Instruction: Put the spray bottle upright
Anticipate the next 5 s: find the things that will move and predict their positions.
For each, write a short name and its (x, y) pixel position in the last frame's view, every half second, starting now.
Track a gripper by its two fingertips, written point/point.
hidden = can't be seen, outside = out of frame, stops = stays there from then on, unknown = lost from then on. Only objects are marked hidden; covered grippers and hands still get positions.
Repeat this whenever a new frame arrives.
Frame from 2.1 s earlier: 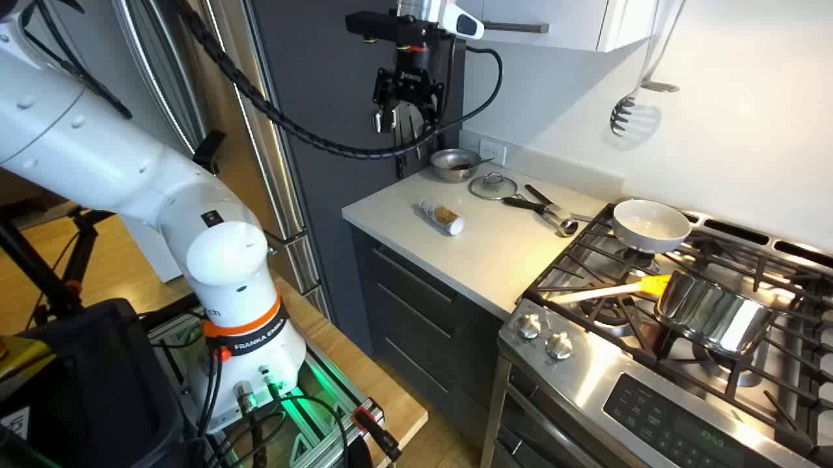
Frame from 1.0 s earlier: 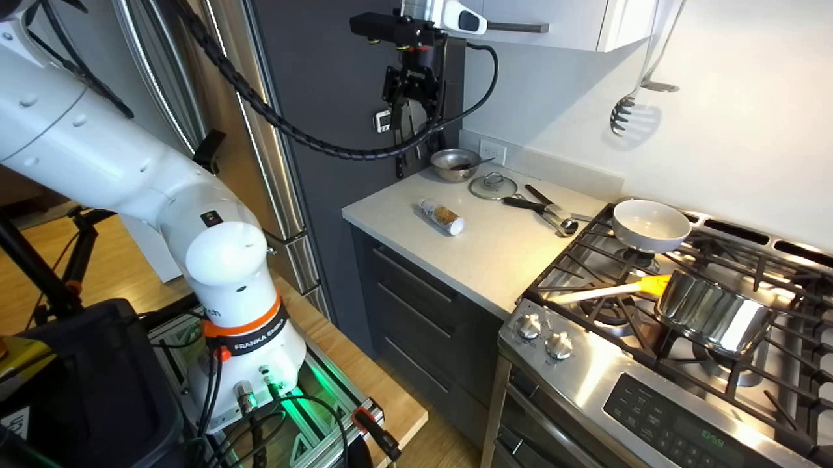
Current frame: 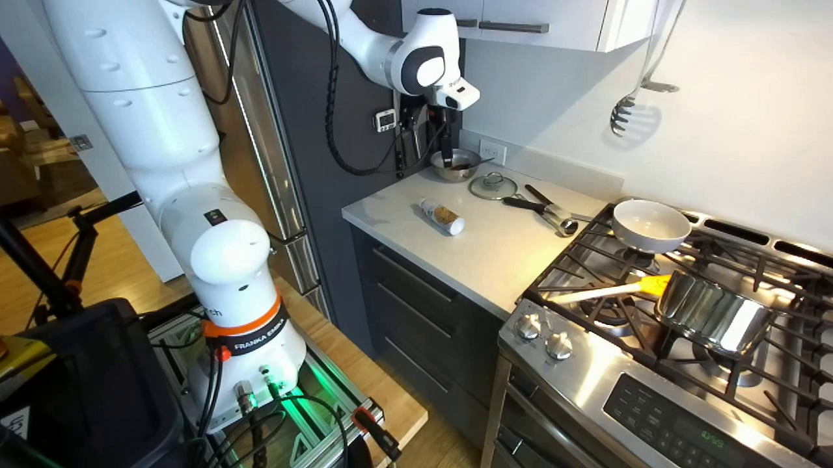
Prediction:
white and tan spray bottle: (441, 217) (441, 217) (441, 217) (441, 217) (441, 217) (441, 217) (439, 219) (441, 219) (446, 218) (450, 212) (449, 198)
gripper: (449, 167)/(447, 148) (451, 169)/(449, 150) (441, 184)/(450, 166) (429, 196)/(445, 183) (422, 203)/(440, 192) (418, 211)/(434, 201) (419, 215)/(435, 204) (419, 216)/(432, 207) (423, 218)/(432, 211) (428, 213)/(436, 204) (433, 194)/(441, 182)

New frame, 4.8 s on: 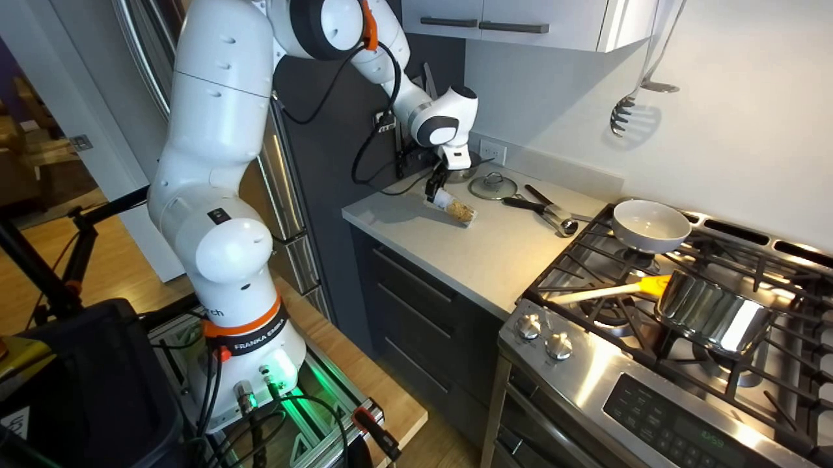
white and tan spray bottle: (450, 205) (445, 187) (432, 185) (428, 192) (424, 199) (420, 206) stops
gripper: (432, 201)/(439, 191) (430, 184)/(438, 171) (415, 178)/(426, 166) (408, 182)/(422, 172) (407, 190)/(421, 182) (408, 196)/(423, 188) (408, 199)/(423, 191) (407, 201)/(431, 189) (406, 207)/(429, 194) (419, 207)/(441, 196) (425, 186)/(445, 174)

